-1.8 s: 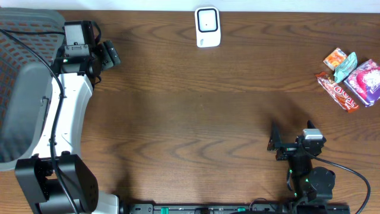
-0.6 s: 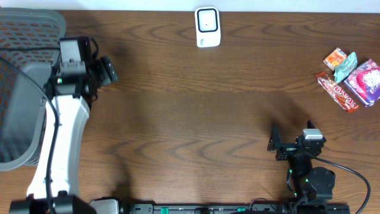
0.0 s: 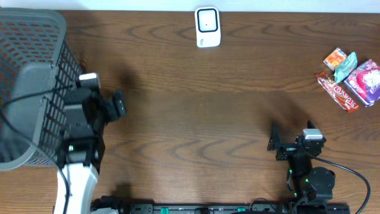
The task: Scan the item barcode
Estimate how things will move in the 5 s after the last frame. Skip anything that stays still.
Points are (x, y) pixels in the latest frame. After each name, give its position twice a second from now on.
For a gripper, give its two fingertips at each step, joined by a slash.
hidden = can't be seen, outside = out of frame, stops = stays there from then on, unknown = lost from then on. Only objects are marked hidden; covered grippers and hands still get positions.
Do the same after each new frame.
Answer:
left gripper: (77, 97)/(118, 91) (73, 109)/(113, 103) (80, 120)/(118, 114) (81, 118)/(117, 112) (81, 118)/(116, 112) (81, 119)/(116, 114) (89, 120)/(125, 117) (96, 120)/(131, 119) (99, 119)/(134, 120) stops

